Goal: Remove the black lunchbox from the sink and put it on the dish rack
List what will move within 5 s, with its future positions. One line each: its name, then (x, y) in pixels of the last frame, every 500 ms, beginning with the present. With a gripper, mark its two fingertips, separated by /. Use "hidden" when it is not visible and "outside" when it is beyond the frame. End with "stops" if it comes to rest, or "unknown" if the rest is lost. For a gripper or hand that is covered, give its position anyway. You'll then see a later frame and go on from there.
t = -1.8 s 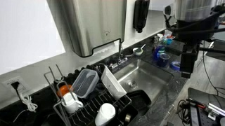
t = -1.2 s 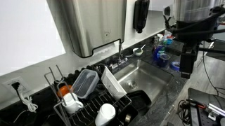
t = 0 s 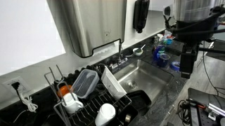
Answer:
robot gripper: (186, 78)/(184, 69) (186, 78)/(184, 69) (186, 78)/(184, 69) (186, 78)/(184, 69) (186, 78)/(184, 69) (186, 78)/(184, 69) (186, 78)/(184, 69) (185, 78)/(183, 69) (169, 75)/(167, 67) (154, 72)/(152, 66) (148, 72)/(146, 66)

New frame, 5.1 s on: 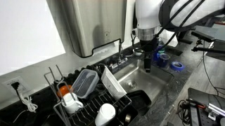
robot gripper: (148, 72)/(146, 67) (144, 73)/(143, 68) (140, 77)/(140, 70) (141, 80)/(140, 74) (140, 83)/(138, 77) (137, 86)/(136, 79) (136, 90)/(134, 84) (135, 93)/(133, 87) (134, 95)/(132, 89) (133, 98)/(131, 92) (131, 100)/(129, 94)

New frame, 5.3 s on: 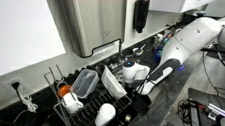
black lunchbox: (137, 101) (137, 101) (137, 101) (137, 101) (136, 101) (135, 100) (135, 98) (135, 96) (136, 92) (138, 88) (142, 85)
robot gripper: (130, 101)/(128, 94) (129, 99)/(128, 93) (129, 99)/(127, 93) (129, 98)/(127, 93) (128, 96)/(126, 93) (126, 94)/(126, 92) (126, 92)/(126, 91) (127, 89)/(127, 88) (129, 85)/(128, 84) (131, 80)/(131, 78) (136, 77)/(135, 75)

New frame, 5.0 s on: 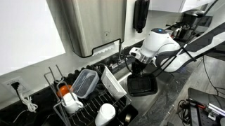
black lunchbox: (142, 85) (145, 84) (146, 82) (145, 80) (147, 77) (148, 73) (147, 71) (145, 70) (143, 68) (135, 59) (129, 53)
robot gripper: (136, 77)/(135, 75) (139, 74)/(138, 73) (140, 71)/(140, 70) (140, 69)/(139, 68) (142, 66)/(141, 65) (144, 61)/(143, 60) (143, 58)/(142, 57) (141, 57)/(140, 56) (140, 53)/(139, 52) (134, 39)/(133, 37) (129, 28)/(128, 26)

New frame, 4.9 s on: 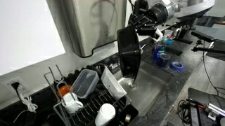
black lunchbox: (129, 52) (128, 57) (128, 70) (121, 77) (111, 79) (107, 81) (105, 87) (104, 91) (103, 94) (104, 95) (104, 95)
robot gripper: (129, 28)/(128, 26) (128, 30)/(126, 28) (124, 42)/(123, 41) (117, 54)/(115, 53) (109, 59)/(107, 58) (105, 64)/(103, 63) (101, 70)/(100, 69) (99, 75)/(97, 74) (98, 78)/(97, 77) (98, 80)/(97, 79) (99, 81)/(97, 80)

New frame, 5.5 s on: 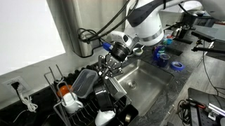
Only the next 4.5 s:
black lunchbox: (104, 96) (101, 98) (99, 100) stops
robot gripper: (99, 82)/(98, 81) (106, 83)/(94, 75) (112, 81)/(94, 69) (121, 74)/(102, 60) (136, 65)/(115, 53) (147, 60)/(126, 49) (154, 59)/(136, 48) (160, 60)/(145, 49) (165, 64)/(154, 54) (167, 68)/(158, 59)

